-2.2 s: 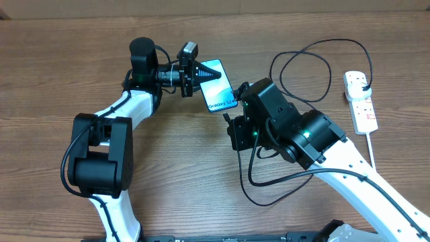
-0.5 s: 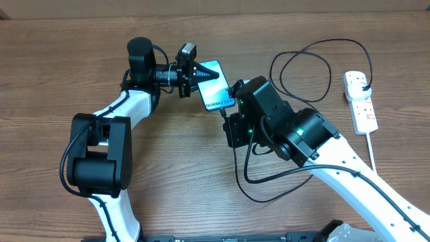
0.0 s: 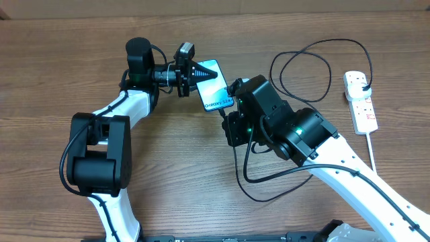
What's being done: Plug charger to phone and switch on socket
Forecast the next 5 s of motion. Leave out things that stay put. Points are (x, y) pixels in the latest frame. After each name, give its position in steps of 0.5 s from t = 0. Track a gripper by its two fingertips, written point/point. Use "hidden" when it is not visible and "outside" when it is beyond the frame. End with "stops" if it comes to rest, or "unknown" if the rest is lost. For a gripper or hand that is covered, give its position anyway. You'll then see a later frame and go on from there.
blue-screen Galaxy phone: (214, 85) (216, 85) (216, 85) (215, 84) (214, 81) (216, 78) (237, 79) (265, 94) (237, 108) (236, 123) (236, 125)
black charging cable plug: (222, 113) (224, 114) (224, 114) (223, 112) (222, 111) (225, 110) (244, 114) (269, 130) (237, 142) (235, 154) (236, 155)
robot's left gripper: (217, 76)/(217, 76) (219, 76)/(219, 76) (219, 76)/(219, 76) (218, 76)/(218, 75) (217, 71)/(217, 71) (218, 68)/(218, 68) (245, 65)/(245, 65) (270, 87)/(270, 87) (244, 100)/(245, 100) (243, 116)/(245, 116) (239, 119)/(246, 117)
robot's right gripper: (228, 125)/(229, 124) (225, 127)/(232, 126) (225, 126)/(228, 125) (225, 123)/(226, 123) (225, 117)/(225, 117) (222, 117)/(226, 116) (229, 114)/(256, 107) (314, 114)/(361, 109) (285, 97)/(328, 98) (263, 80)/(303, 88) (247, 60)/(285, 69)

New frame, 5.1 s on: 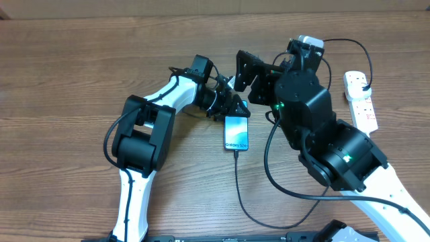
blue-screen Galaxy phone: (236, 125) (234, 124) (229, 126) stops
robot's left gripper: (239, 118)/(249, 115) (235, 116)/(253, 110) (226, 119)/(248, 107) (217, 125)/(241, 112) (209, 125)/(235, 114) (211, 106)/(237, 98) (159, 60)/(196, 54) (107, 98)/(155, 91) (97, 135)/(139, 121) (80, 94)/(119, 79) (28, 113)/(71, 90)
robot's right gripper: (245, 57)/(283, 67) (251, 59)/(290, 70) (253, 68)/(293, 77) (255, 75)/(294, 85) (258, 76)/(297, 87) (285, 79)/(320, 97) (349, 82)/(378, 113) (382, 88)/(404, 123) (384, 98)/(405, 133) (410, 124)/(410, 124) (388, 107)/(388, 107)

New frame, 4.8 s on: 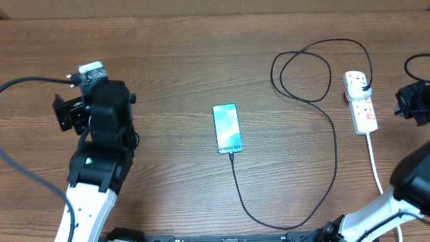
robot's left gripper: (59, 98)/(101, 84) (21, 119)/(63, 93) (17, 122)/(59, 94) outside/(20, 117) outside/(18, 121) outside outside outside/(2, 224) outside/(36, 187) (92, 142)/(131, 136) (106, 145)/(141, 139)
robot's right gripper: (400, 114)/(400, 114) (372, 95)/(372, 95) (372, 98)/(373, 98) (372, 99)/(372, 99) (364, 104)/(364, 104) outside outside outside outside outside outside

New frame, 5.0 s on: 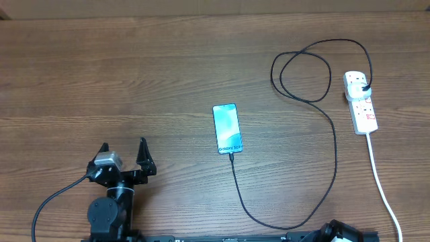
robot's left gripper: (107, 145)/(142, 139) (108, 147)/(143, 141) (109, 146)/(143, 141) (114, 143)/(149, 140) stops
robot's right gripper: outside outside outside outside outside outside outside (383, 118)/(399, 141) (359, 123)/(375, 139) (344, 127)/(367, 140) (329, 130)/(360, 138)

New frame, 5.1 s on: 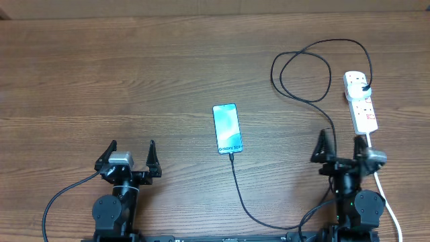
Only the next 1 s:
robot's right gripper: (325, 131)/(357, 137) (312, 135)/(349, 133) (312, 135)/(349, 133)

